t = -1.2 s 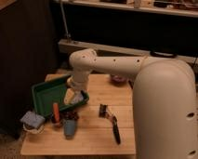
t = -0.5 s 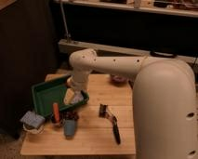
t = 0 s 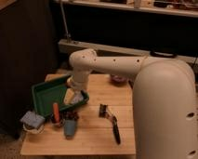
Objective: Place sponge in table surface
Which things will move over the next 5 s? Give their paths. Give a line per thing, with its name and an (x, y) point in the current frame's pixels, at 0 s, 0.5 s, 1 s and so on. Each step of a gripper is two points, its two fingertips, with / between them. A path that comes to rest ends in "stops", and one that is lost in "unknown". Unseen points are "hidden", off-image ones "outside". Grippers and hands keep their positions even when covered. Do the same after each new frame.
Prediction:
robot's right gripper: (66, 103)/(82, 91) (66, 103)/(82, 91) (66, 103)/(82, 91) (51, 107)/(65, 89) (37, 107)/(50, 87) (30, 116)/(44, 95) (24, 125)/(36, 102) (23, 126)/(35, 104) (23, 129)/(35, 107) (23, 130)/(35, 108) (25, 128)/(35, 111)

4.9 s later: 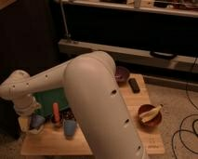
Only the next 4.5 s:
blue sponge: (34, 120) (35, 119) (37, 107) (54, 102) (79, 103) (86, 112) (88, 122) (89, 126) stops
robot's right gripper: (25, 129)/(35, 109) (28, 123)/(33, 115) (30, 107)/(31, 106) (50, 93)/(51, 92) (78, 97)/(79, 96) (84, 108)/(85, 107) (85, 117)/(86, 116) (83, 123)/(90, 118) (79, 128)/(94, 116) (77, 127)/(93, 114)

